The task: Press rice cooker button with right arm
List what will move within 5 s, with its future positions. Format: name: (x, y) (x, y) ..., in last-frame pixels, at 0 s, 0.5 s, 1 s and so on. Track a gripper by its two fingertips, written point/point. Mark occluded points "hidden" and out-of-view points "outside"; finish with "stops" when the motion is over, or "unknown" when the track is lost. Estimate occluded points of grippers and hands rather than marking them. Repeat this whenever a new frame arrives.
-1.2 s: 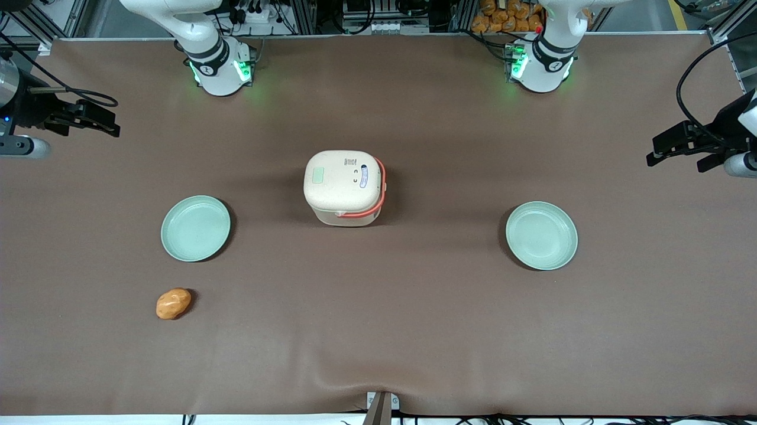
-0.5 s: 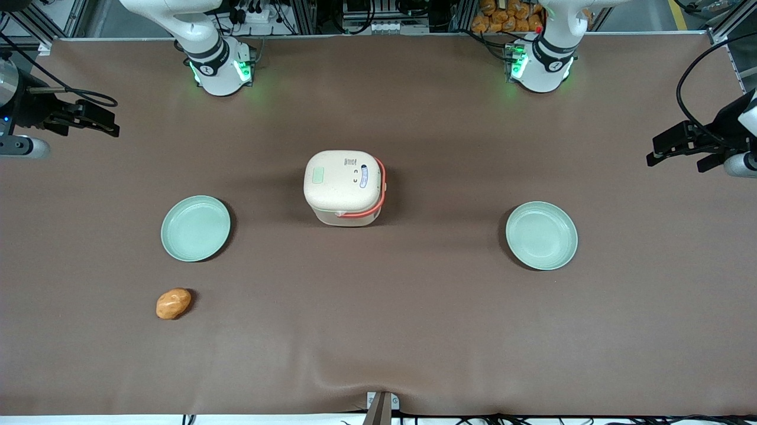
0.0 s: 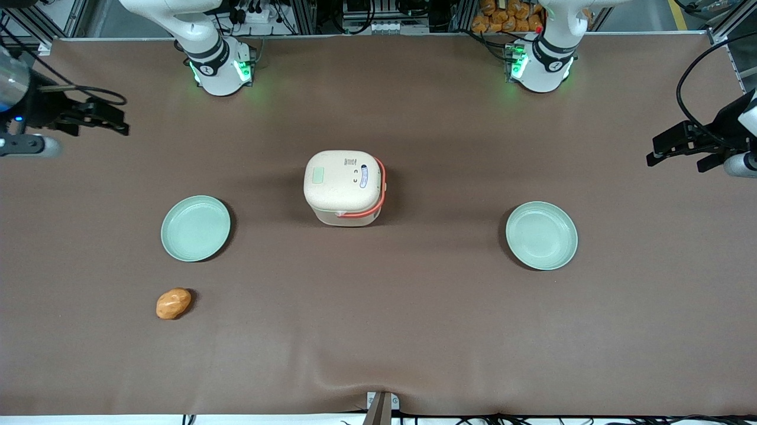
gripper: (81, 131)/(127, 131) (175, 144)/(218, 134) (271, 167)/(284, 164) (295, 175)/(300, 174) (307, 173)/(312, 172) (313, 172)/(317, 171) (315, 174)/(317, 174) (316, 175)/(317, 174) (310, 165)/(318, 163) (250, 159)/(287, 150) (129, 148)/(174, 145)

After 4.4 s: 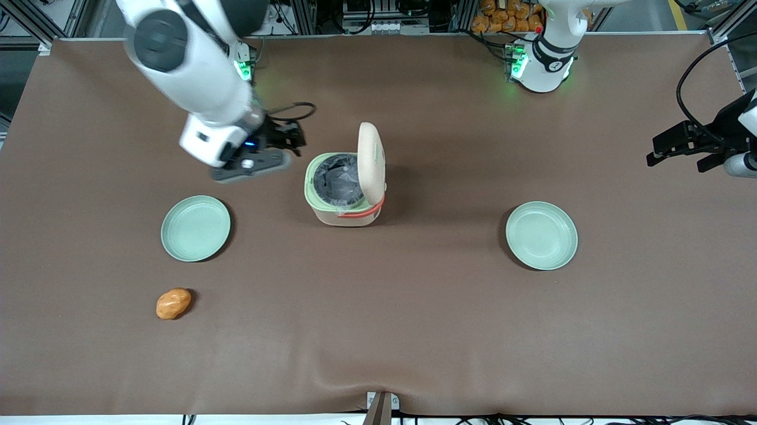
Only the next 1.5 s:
gripper: (264, 161)/(296, 153) (145, 148)/(189, 145) (72, 146)/(121, 142) (49, 142)/(98, 142)

